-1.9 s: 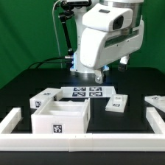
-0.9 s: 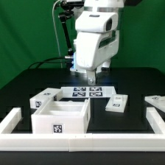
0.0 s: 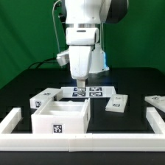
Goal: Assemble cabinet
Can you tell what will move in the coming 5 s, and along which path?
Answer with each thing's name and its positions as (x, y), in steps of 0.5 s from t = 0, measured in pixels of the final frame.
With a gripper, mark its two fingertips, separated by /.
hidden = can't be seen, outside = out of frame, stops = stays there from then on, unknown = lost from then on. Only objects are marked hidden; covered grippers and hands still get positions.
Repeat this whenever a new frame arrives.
white cabinet body: (62, 119) (62, 119) (62, 119) (62, 118) (63, 117) (63, 117) (78, 119) (87, 120) (92, 121) (120, 121) (131, 121)
gripper: (82, 91)/(85, 84) (74, 99)/(78, 90) (75, 111)/(78, 100) (75, 113)/(78, 104) (77, 108)/(77, 108) (77, 108)/(77, 108) (83, 109)/(83, 108) (96, 112)/(96, 112) (100, 112)/(100, 112) (123, 111)/(123, 111) (134, 111)/(134, 111)

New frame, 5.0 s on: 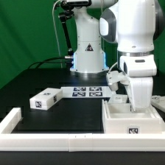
white cabinet door with handle: (162, 103) (162, 103) (162, 103) (162, 103) (162, 103) (162, 103) (162, 103) (162, 103) (162, 103) (159, 100) (152, 93)
gripper: (134, 111)/(134, 111) (136, 116)/(132, 107) (136, 117)/(130, 104) (142, 91)/(135, 83) (154, 93)/(144, 86) (158, 94)/(147, 87) outside/(157, 90) outside/(156, 95) outside/(157, 98) (160, 102)/(159, 101) (155, 98)/(154, 97)

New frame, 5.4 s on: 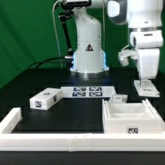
white cabinet door with handle: (146, 88) (139, 90) (134, 92) (134, 92) (134, 93) (134, 93) (136, 95) (136, 96) (136, 99) (136, 102) (137, 106)
gripper: (145, 86)/(145, 86) (131, 88)/(131, 87) (131, 90)/(131, 89) (131, 90)/(131, 89) (132, 90)/(131, 89) (131, 91)/(131, 90) (133, 92)/(133, 92) (133, 93)/(133, 92) (133, 97)/(133, 96) (133, 97)/(133, 97) (134, 103)/(133, 102)

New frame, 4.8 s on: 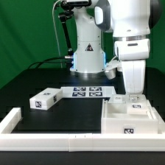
white cabinet door with handle: (137, 104) (138, 109) (139, 110) stops
gripper: (133, 100)/(133, 99) (134, 106)/(134, 105) (135, 108)/(134, 107) (135, 109)/(134, 108) (137, 113)/(134, 103) (133, 98)/(131, 89) (126, 92)/(126, 83) (119, 96)/(122, 88) (118, 97)/(122, 89) (116, 103)/(120, 94) (118, 103)/(119, 99)

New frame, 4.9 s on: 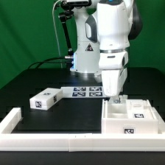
white cabinet door with handle: (117, 103) (117, 103) (116, 100) (116, 96) (115, 94) (115, 94) (115, 95) (115, 97) (116, 98) (116, 101) (118, 106)
gripper: (117, 104)/(119, 98) (118, 101)/(118, 100) (118, 98)/(118, 97) (117, 89)/(117, 88) (117, 90)/(117, 89) (117, 91)/(117, 90) (117, 92)/(117, 91) (115, 93)/(115, 92) (117, 96)/(117, 95) (117, 98)/(117, 97) (119, 103)/(118, 102)

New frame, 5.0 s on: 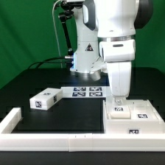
white cabinet door with handle: (118, 106) (119, 111) stops
gripper: (119, 103)/(118, 102) (120, 108)/(119, 107) (120, 110)/(119, 107) (119, 114)/(120, 103) (117, 92)/(126, 87) (117, 87)/(129, 83) (114, 87)/(136, 83) (109, 90)/(136, 86) (110, 98)/(139, 93) (110, 100)/(139, 96) (110, 114)/(138, 110)

